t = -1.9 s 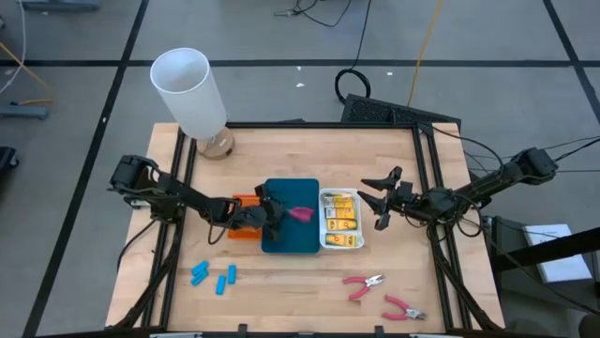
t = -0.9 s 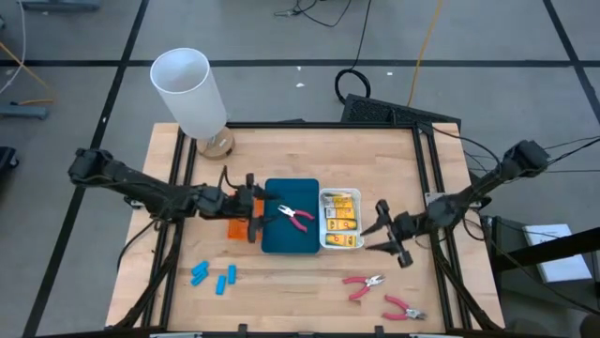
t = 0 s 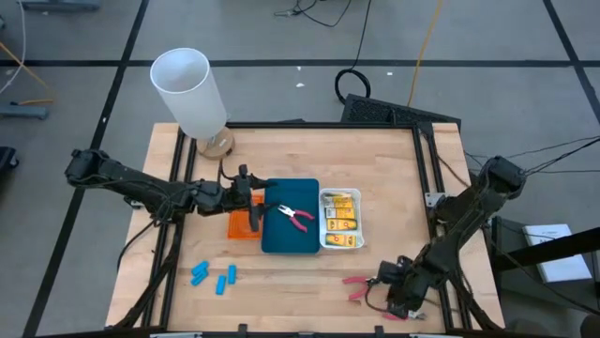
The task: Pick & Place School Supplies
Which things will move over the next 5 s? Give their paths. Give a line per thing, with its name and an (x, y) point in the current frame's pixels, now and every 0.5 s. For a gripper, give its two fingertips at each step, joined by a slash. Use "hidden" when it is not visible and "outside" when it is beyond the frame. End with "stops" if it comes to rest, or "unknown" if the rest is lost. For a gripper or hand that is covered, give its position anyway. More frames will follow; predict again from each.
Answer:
pink-handled pliers: (403, 310) (403, 310) (403, 309) (392, 293) (371, 268) (351, 238) (342, 220) stops
robot's left gripper: (278, 183)/(282, 199) (278, 183)/(282, 199) (278, 183)/(282, 199) (278, 183)/(282, 200) (278, 183)/(282, 200) (279, 184)/(283, 201) (306, 199)/(307, 217) (332, 212)/(330, 231) (343, 208)/(343, 227) stops
robot's right gripper: (388, 301)/(391, 292) (397, 303)/(402, 295) (400, 288)/(401, 287) (387, 279)/(388, 277) (369, 259)/(369, 257) (341, 222)/(341, 219) (339, 209)/(339, 206) stops

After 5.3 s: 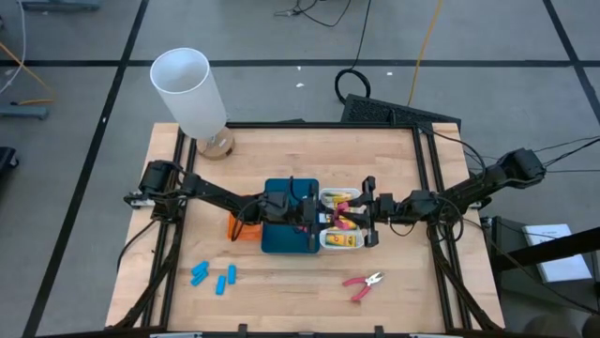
pink-handled pliers: (341, 216) (336, 210) (307, 201) (292, 221) (292, 239) stops
robot's left gripper: (344, 213)/(344, 220) (339, 210)/(339, 217) (310, 200)/(311, 207) (287, 224)/(288, 230) (287, 234)/(286, 241) (287, 231)/(287, 243) (299, 225)/(298, 239) (282, 190)/(285, 204) (278, 181)/(282, 193) stops
robot's right gripper: (338, 212)/(338, 205) (355, 209)/(355, 193) (374, 202)/(373, 188) (372, 200)/(372, 186) (372, 200)/(372, 186) (372, 200)/(371, 186) (374, 214)/(371, 198) (367, 259)/(363, 244) (375, 276)/(373, 262) (375, 285)/(372, 271) (373, 279)/(371, 272)

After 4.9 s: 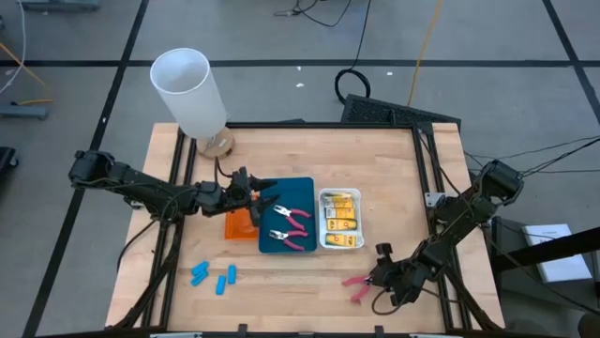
pink-handled pliers: (362, 285) (360, 283) (355, 283) (340, 254) (322, 208) (334, 193) (336, 177) (337, 173) stops
robot's left gripper: (278, 182)/(282, 194) (278, 182)/(282, 194) (278, 183)/(282, 195) (278, 182)/(282, 195) (280, 186)/(284, 200) (284, 189)/(287, 203) (300, 184)/(304, 200) (320, 174)/(326, 189) (327, 167)/(332, 182) (333, 169)/(339, 184) (333, 166)/(338, 181)
robot's right gripper: (373, 281)/(371, 272) (372, 278)/(370, 271) (369, 285)/(367, 279) (348, 256)/(348, 249) (329, 214)/(330, 207) (334, 200)/(335, 193) (337, 184)/(339, 178) (339, 180)/(341, 174) stops

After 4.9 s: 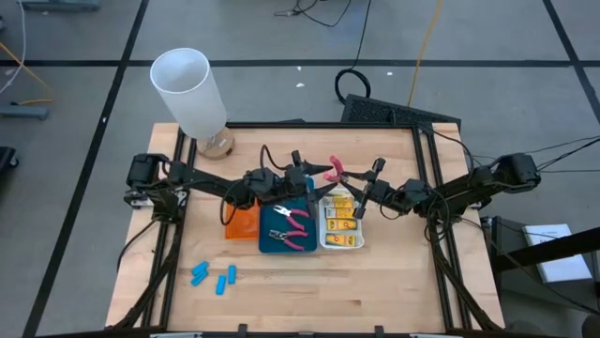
pink-handled pliers: (337, 172) (337, 172) (330, 168) (303, 181) (286, 190) (278, 195) (278, 197) (284, 197) (287, 205) stops
robot's left gripper: (333, 166)/(338, 181) (335, 172)/(337, 177) (332, 168)/(334, 173) (312, 180)/(313, 184) (293, 193)/(294, 196) (285, 198)/(286, 202) (286, 199)/(287, 202) (286, 198)/(288, 205) (285, 195)/(290, 209) (239, 235)/(241, 249) (196, 248)/(202, 261)
robot's right gripper: (339, 179)/(342, 173) (339, 179)/(342, 173) (338, 181)/(343, 170) (348, 177)/(355, 164) (349, 177)/(355, 165) (349, 177)/(355, 165) (349, 177)/(355, 165) (349, 177)/(355, 165) (349, 177)/(355, 166) (349, 176)/(355, 165) (349, 171)/(356, 160)

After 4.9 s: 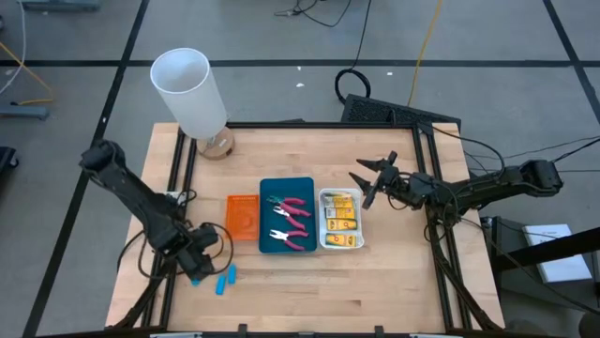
blue eraser: hidden hidden hidden hidden hidden hidden hidden (212, 261) (222, 251) (239, 228) (242, 210)
robot's left gripper: (199, 247)/(206, 259) (194, 254)/(200, 267) (195, 261)/(202, 274) (194, 258)/(201, 271) (196, 259)/(203, 271) (201, 263)/(204, 268) (201, 263)/(203, 267) (211, 257)/(213, 261) (225, 252)/(226, 255) (245, 226)/(247, 230) (244, 207)/(247, 210)

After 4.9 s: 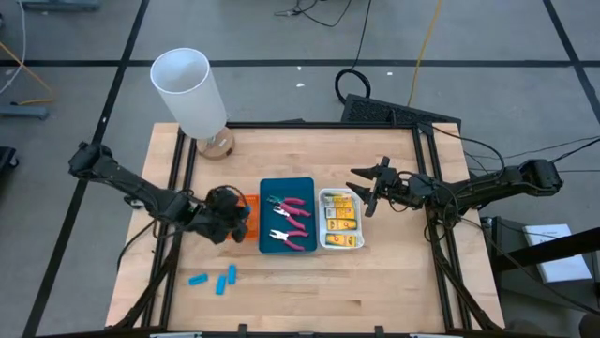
robot's left gripper: (247, 209)/(250, 212) (241, 206)/(244, 209) (241, 206)/(245, 209) (241, 208)/(245, 211) (238, 208)/(246, 217) (228, 244)/(233, 255) (200, 273)/(204, 287) (196, 273)/(199, 288) (197, 275)/(199, 286) (201, 275)/(202, 281) (209, 276)/(210, 281)

